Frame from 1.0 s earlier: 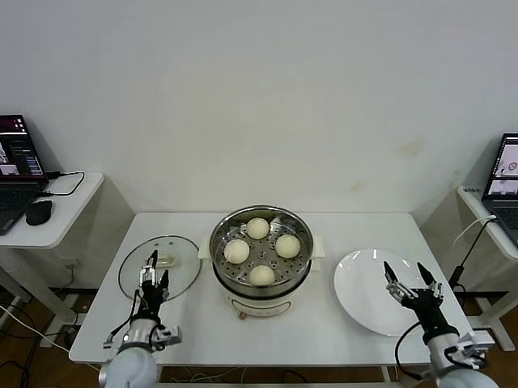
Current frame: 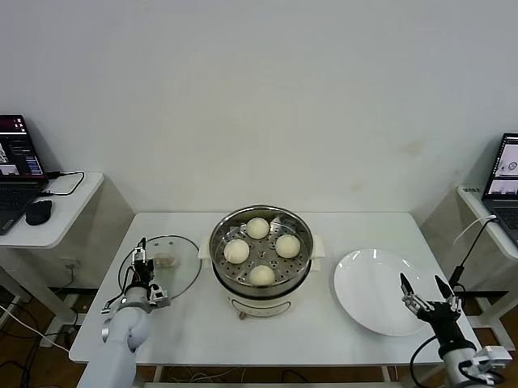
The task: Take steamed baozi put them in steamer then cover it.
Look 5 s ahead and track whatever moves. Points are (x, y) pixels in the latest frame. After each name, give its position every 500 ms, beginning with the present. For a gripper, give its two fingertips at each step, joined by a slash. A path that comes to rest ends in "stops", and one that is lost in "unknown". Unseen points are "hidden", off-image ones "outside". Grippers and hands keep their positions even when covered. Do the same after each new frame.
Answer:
glass lid with cream handle: (160, 268) (160, 268) (160, 268) (156, 269) (145, 267) (131, 261) (133, 252) (171, 240) (216, 233) (249, 238) (262, 243)
robot's left gripper: (143, 236)/(152, 256) (143, 229)/(152, 249) (145, 231)/(154, 248) (147, 240)/(150, 245) (138, 244)/(139, 246) (120, 237)/(121, 239) (111, 220)/(113, 222) (151, 208)/(153, 210) (208, 193)/(209, 195) (250, 198)/(250, 200) (256, 208)/(257, 210)
robot's right gripper: (434, 276)/(402, 273) (438, 279)/(405, 275) (439, 281)/(407, 277) (439, 282)/(406, 278) (435, 278)/(402, 275) (427, 271)/(395, 268) (423, 272)/(390, 271) (429, 276)/(393, 274) (439, 282)/(402, 278) (443, 287)/(407, 281) (442, 286)/(406, 281)

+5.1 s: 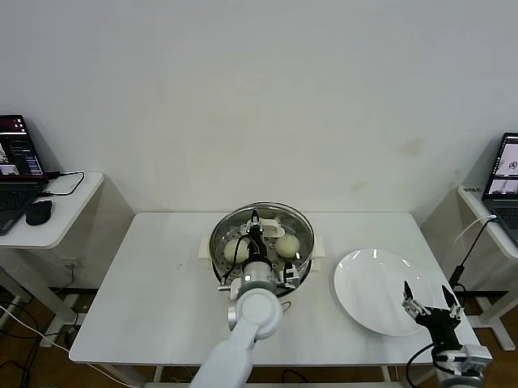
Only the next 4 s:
robot's left gripper: (256, 208)/(256, 211) (254, 210)/(255, 213) (255, 212)/(255, 214) (256, 214)/(257, 216) (261, 207)/(264, 222) (262, 210)/(268, 236) (202, 210)/(224, 235) (129, 252)/(169, 261) (130, 315)/(168, 318)
robot's right gripper: (442, 286)/(407, 280) (442, 285)/(407, 279) (443, 284)/(407, 279) (444, 285)/(408, 279) (447, 284)/(411, 278) (449, 284)/(413, 278) (431, 277)/(396, 274) (400, 290)/(368, 290) (393, 307)/(360, 308)

